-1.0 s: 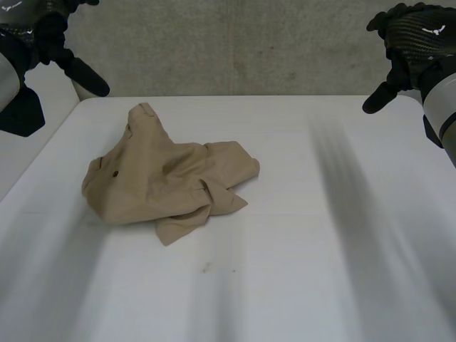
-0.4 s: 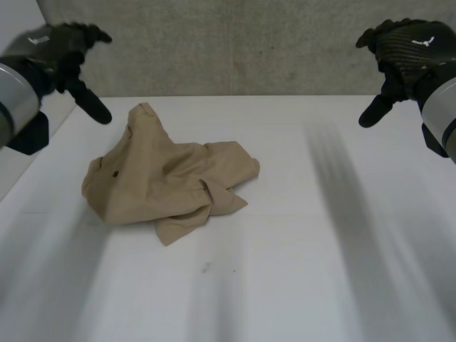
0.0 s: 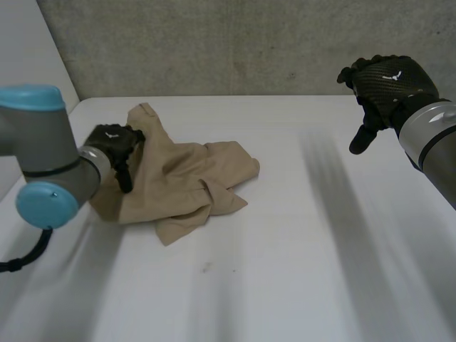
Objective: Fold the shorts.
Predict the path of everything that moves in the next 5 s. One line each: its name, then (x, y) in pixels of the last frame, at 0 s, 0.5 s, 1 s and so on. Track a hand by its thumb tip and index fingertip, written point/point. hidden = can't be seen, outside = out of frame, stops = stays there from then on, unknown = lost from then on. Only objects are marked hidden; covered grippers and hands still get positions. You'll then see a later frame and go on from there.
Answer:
khaki shorts: (167, 177) (233, 214) (238, 232) (247, 232) (256, 232) (265, 232) (274, 227) (271, 189) (259, 65) (244, 156) (242, 176)
left black-gloved robot hand: (128, 189)/(142, 138) (256, 250)/(284, 224) (217, 198)/(265, 131) (201, 220)/(237, 157) (185, 242)/(209, 184) (168, 264)/(182, 210) (173, 235)/(174, 198) (166, 212)/(165, 192) outside (150, 234)/(159, 194) (154, 238)/(163, 201)
right black-gloved robot hand: (355, 150)/(340, 81) (360, 152)/(343, 85) (355, 156)/(324, 89) (331, 165)/(304, 111) (307, 174)/(283, 133) (284, 183)/(262, 155) (309, 180)/(291, 157) (313, 178)/(296, 156) outside (328, 214)/(313, 185) (329, 218)/(317, 192)

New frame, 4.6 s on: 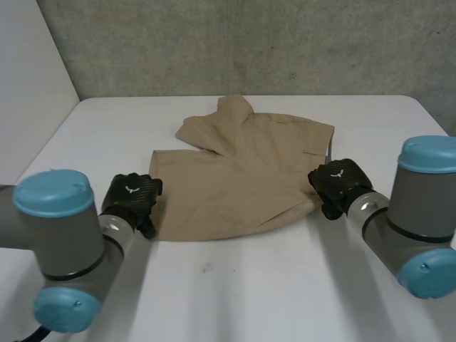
khaki shorts: (241, 175) (243, 176) (245, 178) (245, 178) (245, 178) (245, 177) (246, 181) (248, 218) (257, 227) (269, 194) (278, 176)
left black-gloved robot hand: (150, 234)/(159, 194) (155, 239)/(164, 203) (159, 243)/(169, 212) (158, 236)/(166, 214) (151, 228)/(158, 208) (141, 219)/(147, 201) (138, 228)/(145, 210) (129, 283)/(144, 261) (147, 248)/(161, 228) (182, 165)/(191, 146) (197, 143)/(208, 107)
right black-gloved robot hand: (328, 214)/(313, 185) (329, 219)/(318, 194) (331, 224)/(323, 203) (339, 231)/(329, 202) (337, 239)/(325, 203) (328, 245)/(312, 208) (335, 236)/(324, 218) (359, 278)/(335, 256) (379, 257)/(356, 232) (368, 188)/(357, 164) (361, 156)/(355, 118)

